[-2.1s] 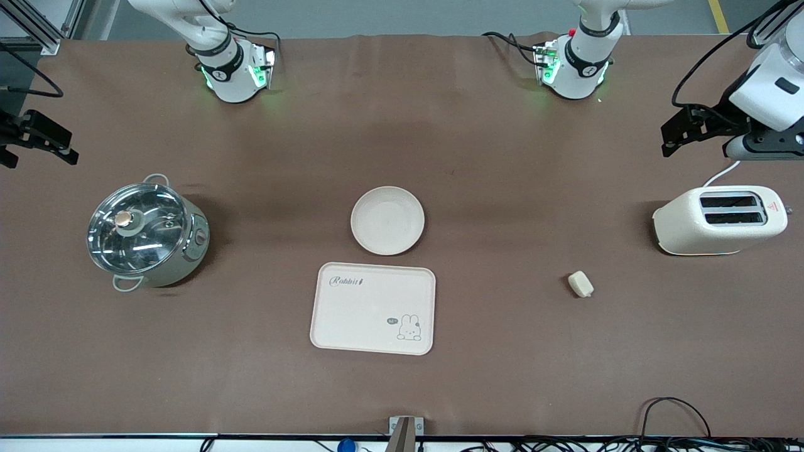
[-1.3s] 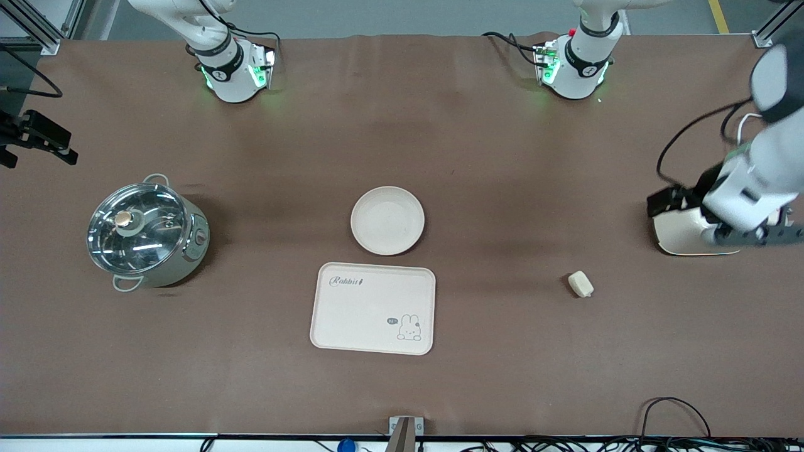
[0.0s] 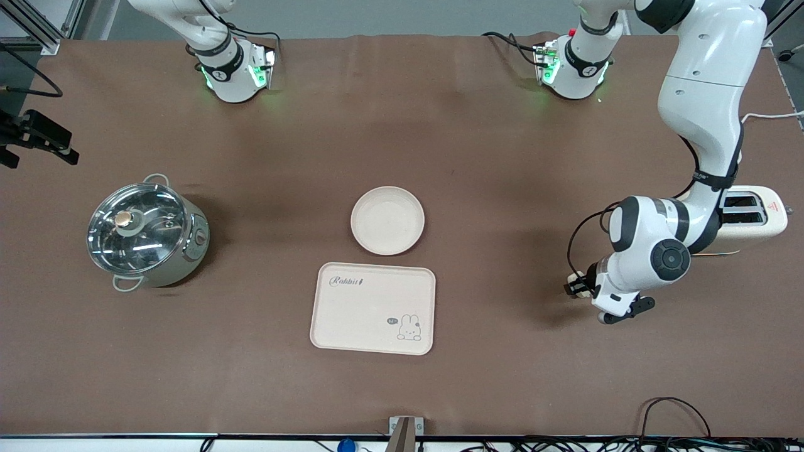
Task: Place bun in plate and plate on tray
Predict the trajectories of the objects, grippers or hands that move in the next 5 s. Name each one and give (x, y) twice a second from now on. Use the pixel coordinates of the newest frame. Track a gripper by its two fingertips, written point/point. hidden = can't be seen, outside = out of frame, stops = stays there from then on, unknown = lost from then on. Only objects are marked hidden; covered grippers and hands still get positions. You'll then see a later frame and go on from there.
small white bun: (580, 284) (545, 279) (480, 265) hidden hidden (391, 216) stops
robot's left gripper: (568, 288)/(586, 282) (554, 285)/(560, 282) (438, 249)/(445, 246) (388, 221)/(396, 218) (383, 223)/(415, 214) (517, 221)/(564, 208) (636, 180)/(690, 170) (649, 160)/(700, 156) (651, 172)/(702, 169) (659, 188)/(709, 183) (647, 184)/(698, 182)
robot's right gripper: (19, 163)/(74, 160) (19, 163)/(73, 160) (19, 163)/(72, 160) (17, 162)/(71, 160) (41, 160)/(92, 155) (164, 202)/(209, 201) (275, 236)/(313, 237) (285, 241)/(321, 241) (301, 239)/(337, 239) (334, 238)/(367, 235) (336, 237)/(367, 235)

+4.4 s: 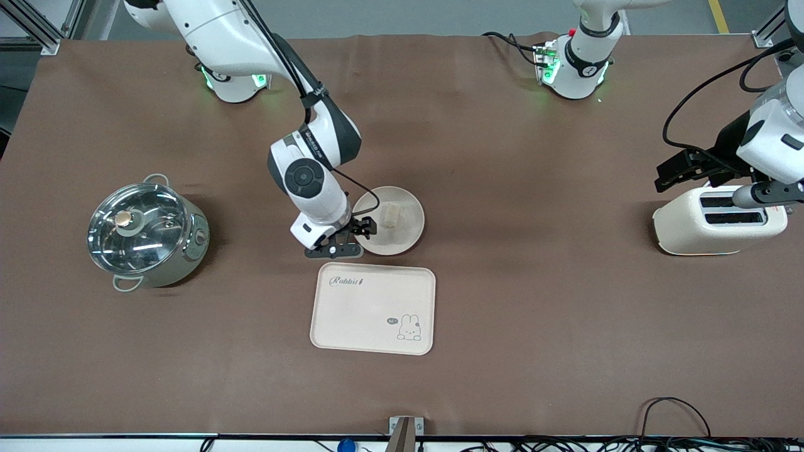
small white bun: (391, 216) (391, 216) (391, 216) (394, 218) (399, 224) (399, 234) (385, 264) (377, 293) (379, 309) stops
round cream plate: (387, 220) (387, 220) (387, 220) (389, 225) (392, 230) (391, 239) (376, 268) (367, 298) (370, 313) stops
robot's left gripper: (658, 188)/(708, 184) (651, 185)/(701, 182) (645, 182)/(696, 180) (646, 181)/(696, 179) (646, 177)/(696, 174) stops
robot's right gripper: (332, 238)/(366, 236) (336, 237)/(367, 235) (337, 234)/(361, 232) (353, 230)/(358, 230) (356, 230)/(357, 230) (354, 236)/(356, 236) (331, 262)/(333, 263) (332, 292)/(333, 292) (332, 305)/(338, 306) (320, 297)/(345, 300) (239, 316)/(278, 317)

